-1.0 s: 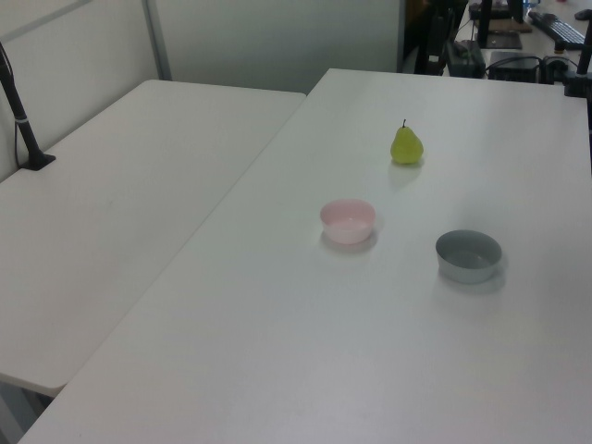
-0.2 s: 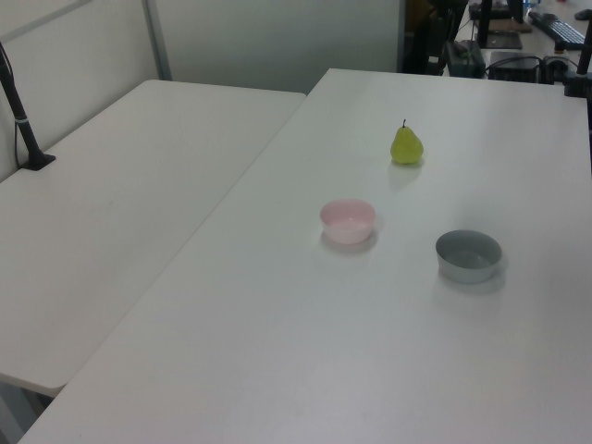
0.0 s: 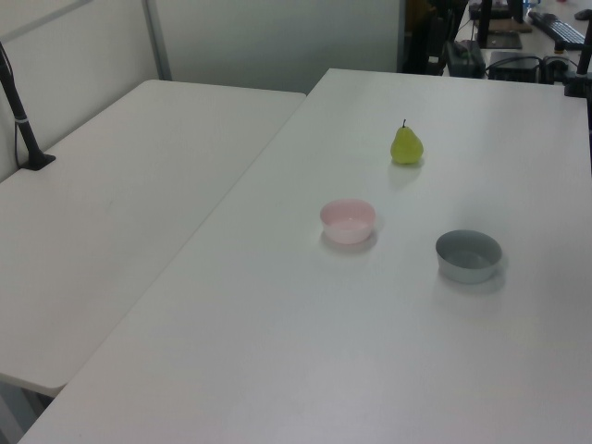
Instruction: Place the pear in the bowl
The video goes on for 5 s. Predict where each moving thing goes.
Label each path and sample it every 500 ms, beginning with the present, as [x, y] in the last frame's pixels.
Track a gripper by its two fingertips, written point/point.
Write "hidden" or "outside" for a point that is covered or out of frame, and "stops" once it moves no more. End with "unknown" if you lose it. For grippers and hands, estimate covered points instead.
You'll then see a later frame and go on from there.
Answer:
green pear: [406, 147] [406, 147] [406, 147] [406, 147] [406, 147] [406, 147] [406, 147] [406, 147] [409, 142] [421, 109] [433, 85]
gripper: [438, 60]/[431, 75] [438, 60]/[431, 75] [438, 55]/[441, 72] [454, 45]/[463, 60] [432, 73]/[436, 89] [413, 105]/[414, 122] [407, 127]/[409, 145] [405, 141]/[406, 154] [407, 139]/[408, 151] [419, 103]/[422, 114] [430, 80]/[433, 90]

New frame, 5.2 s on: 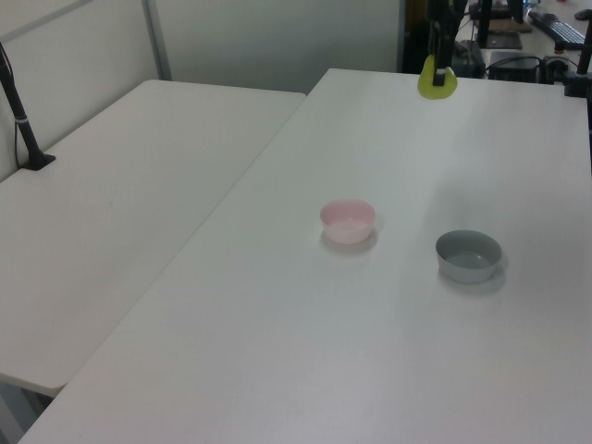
green pear: [437, 80] [429, 87] [412, 102] [378, 135] [354, 175] [348, 196] [346, 205] [344, 210] stops
gripper: [434, 76]/[437, 85] [427, 84]/[429, 94] [413, 93]/[414, 104] [377, 129]/[375, 142] [352, 170]/[348, 184] [348, 189]/[345, 204] [344, 199]/[341, 215] [347, 193]/[343, 216] [350, 168]/[345, 190] [391, 105]/[384, 123] [436, 62]/[426, 77]

